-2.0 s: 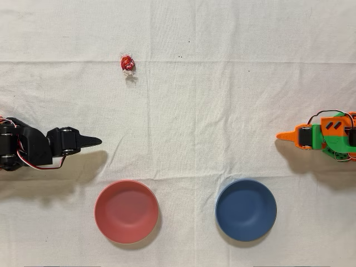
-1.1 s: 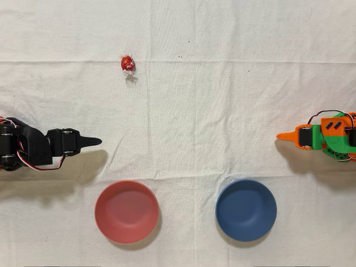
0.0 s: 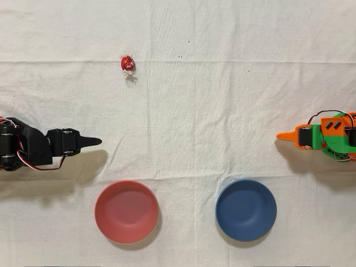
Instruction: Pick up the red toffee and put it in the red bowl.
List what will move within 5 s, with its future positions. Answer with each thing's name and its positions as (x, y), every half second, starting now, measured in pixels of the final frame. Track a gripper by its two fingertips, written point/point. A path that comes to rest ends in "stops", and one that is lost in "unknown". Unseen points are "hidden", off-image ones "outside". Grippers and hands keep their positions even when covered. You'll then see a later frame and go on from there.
gripper: (100, 141)/(100, 141) (100, 141)/(100, 141) (99, 143)/(99, 143) (105, 141)/(105, 141) (108, 97)/(108, 97) (105, 65)/(105, 65) (116, 57)/(116, 57) (121, 60)/(121, 60) (123, 64)/(125, 60) (124, 66)/(132, 54) (120, 71)/(130, 58)

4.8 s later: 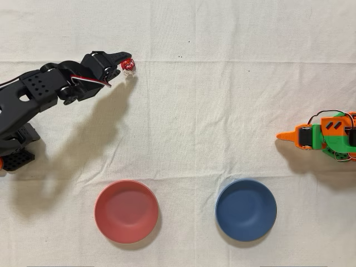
red wrapped toffee: (128, 64) (128, 64) (128, 64) (128, 64) (129, 63) (130, 62) (131, 61) (131, 62) (130, 71) (128, 79) (128, 99)
gripper: (122, 69)/(131, 56) (117, 74)/(128, 62) (121, 71)/(131, 58) (123, 68)/(133, 55) (126, 66)/(136, 53) (128, 66)/(137, 52) (127, 67)/(136, 53) (128, 69)/(135, 59) (129, 70)/(134, 61) (127, 77)/(133, 68) (132, 100)/(139, 93)

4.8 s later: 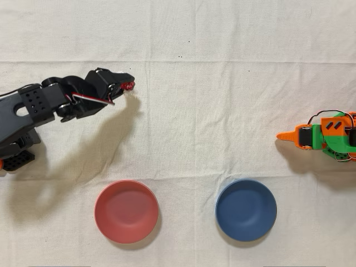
red wrapped toffee: (127, 84) (128, 122) (130, 160) (128, 194) (124, 211) (124, 208) (125, 213) (130, 208) (136, 200) (140, 196) (140, 196)
gripper: (128, 87)/(134, 79) (138, 128)/(144, 122) (133, 164)/(140, 161) (128, 199)/(135, 198) (124, 212)/(131, 211) (123, 209)/(131, 208) (126, 216)/(133, 215) (127, 218)/(143, 216) (125, 220)/(144, 219) (122, 200)/(125, 201) (113, 158)/(113, 158)

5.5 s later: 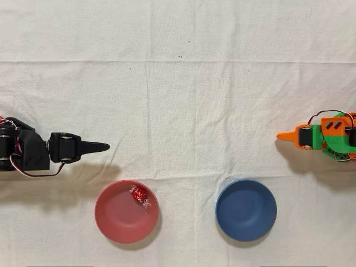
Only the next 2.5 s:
gripper: (110, 146)/(110, 146) (107, 142)/(107, 142) (100, 143)/(100, 143) stops

